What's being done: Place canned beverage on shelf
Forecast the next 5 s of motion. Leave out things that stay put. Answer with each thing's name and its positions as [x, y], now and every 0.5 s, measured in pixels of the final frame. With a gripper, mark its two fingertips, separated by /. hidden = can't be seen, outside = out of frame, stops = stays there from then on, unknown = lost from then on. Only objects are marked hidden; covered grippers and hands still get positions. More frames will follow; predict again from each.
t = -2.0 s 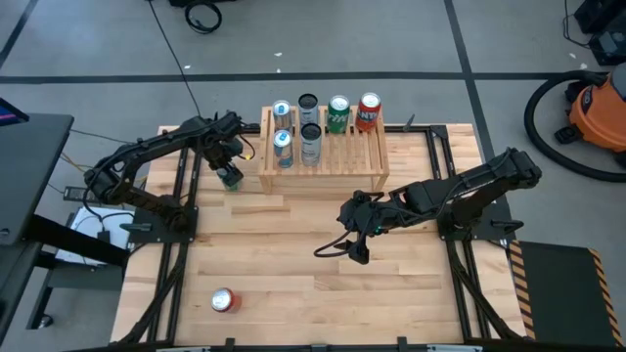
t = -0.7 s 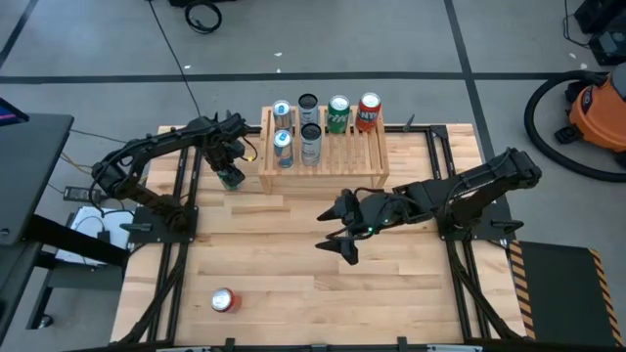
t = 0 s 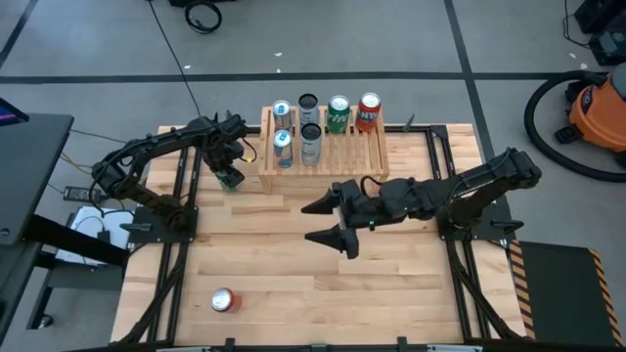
green soda can: [231, 178] [231, 178] [230, 178] [227, 182] [235, 198] [243, 214] [261, 228] [279, 230] [291, 232] [295, 232] [299, 233]
robot's left gripper: [220, 172]/[231, 184] [221, 172]/[232, 183] [221, 172]/[232, 183] [218, 171]/[228, 184] [217, 178]/[228, 191] [223, 201]/[236, 214] [248, 221]/[262, 231] [265, 224]/[279, 232] [277, 227]/[291, 234] [285, 227]/[298, 236] [284, 227]/[297, 236]
robot's right gripper: [304, 235]/[302, 211] [305, 232]/[301, 208] [304, 232]/[301, 208] [305, 238]/[303, 210] [308, 227]/[312, 199] [309, 229]/[313, 202] [316, 239]/[318, 212] [307, 238]/[309, 211] [291, 243]/[294, 216] [285, 245]/[289, 220] [286, 243]/[289, 222]

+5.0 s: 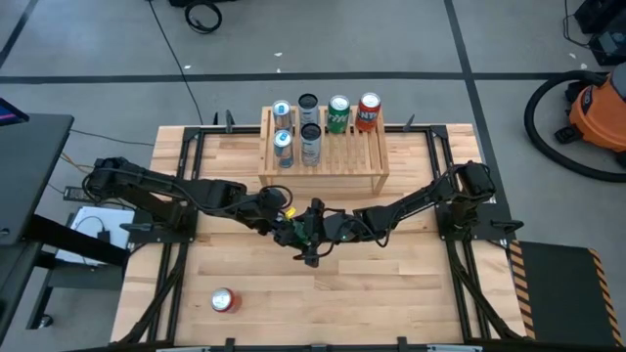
green soda can: [299, 233] [299, 232] [299, 232] [299, 229] [302, 225] [308, 217] [314, 209] [325, 198] [353, 176] [401, 132] [426, 151]
robot's left gripper: [284, 227]/[297, 236] [285, 226]/[298, 235] [285, 226]/[298, 235] [284, 226]/[297, 235] [285, 217]/[297, 228] [283, 220]/[299, 230] [286, 217]/[300, 228] [282, 215]/[294, 229] [265, 190]/[276, 203] [255, 185]/[264, 198] [254, 184]/[265, 197]
robot's right gripper: [286, 243]/[289, 222] [285, 241]/[290, 221] [285, 239]/[290, 218] [286, 239]/[290, 218] [286, 235]/[292, 215] [287, 230]/[295, 211] [300, 220]/[310, 204] [319, 214]/[331, 197] [343, 189]/[352, 168] [385, 147]/[394, 124] [411, 163]/[415, 139]

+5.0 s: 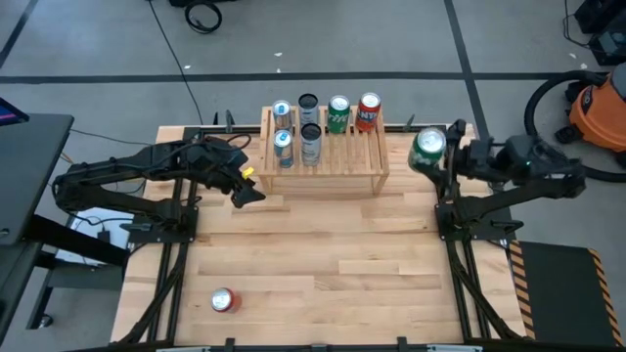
green soda can: [426, 151] [396, 163] [372, 162] [351, 155] [341, 152] [342, 153] [344, 154] [344, 156] [343, 160] [344, 148] [344, 148]
robot's right gripper: [411, 163]/[415, 139] [385, 179]/[389, 158] [358, 174]/[363, 154] [342, 165]/[348, 148] [330, 161]/[337, 144] [330, 161]/[338, 143] [329, 163]/[339, 142] [338, 161]/[347, 139] [347, 163]/[355, 139] [344, 155]/[355, 134] [349, 164]/[359, 141]

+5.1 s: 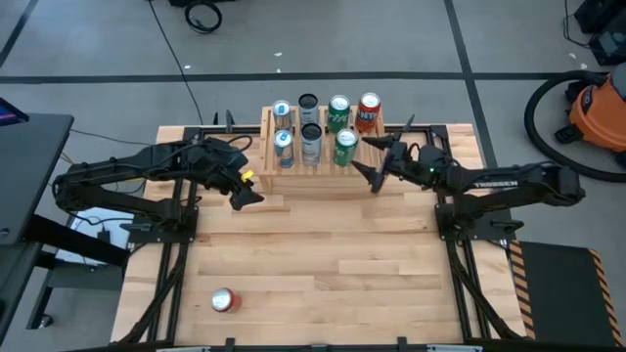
robot's right gripper: [351, 161]/[361, 139] [352, 176]/[355, 151] [352, 167]/[367, 146] [341, 160]/[360, 142] [333, 148]/[356, 135] [335, 149]/[352, 138] [332, 154]/[345, 138] [334, 154]/[340, 136] [338, 156]/[340, 137] stops

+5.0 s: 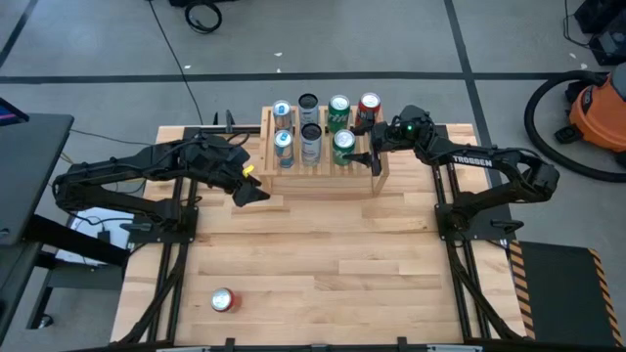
robot's left gripper: [261, 185]/[269, 196] [261, 184]/[270, 195] [260, 185]/[270, 196] [261, 184]/[270, 196] [261, 185]/[270, 196] [260, 185]/[270, 195] [262, 183]/[271, 194] [267, 178]/[274, 192] [271, 175]/[275, 190] [273, 193]/[270, 209] [268, 227]/[257, 247]
robot's right gripper: [342, 154]/[341, 135] [339, 154]/[338, 134] [335, 154]/[335, 135] [337, 157]/[336, 133] [337, 156]/[336, 132] [344, 152]/[343, 127] [362, 150]/[361, 123] [388, 169]/[376, 141] [394, 173]/[377, 148] [395, 191]/[373, 167] [387, 216]/[366, 189]

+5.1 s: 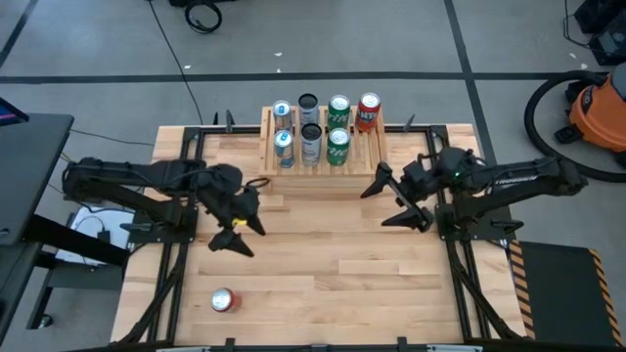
robot's left gripper: [263, 235]/[253, 255] [242, 248]/[238, 272] [226, 262]/[231, 286] [222, 278]/[230, 300] [217, 282]/[229, 303] [220, 289]/[233, 311] [220, 290]/[233, 312] [218, 292]/[229, 315] [218, 296]/[227, 315] [219, 295]/[228, 316] [226, 293]/[235, 314]
robot's right gripper: [380, 221]/[360, 195] [368, 242]/[349, 215] [371, 248]/[350, 221] stops

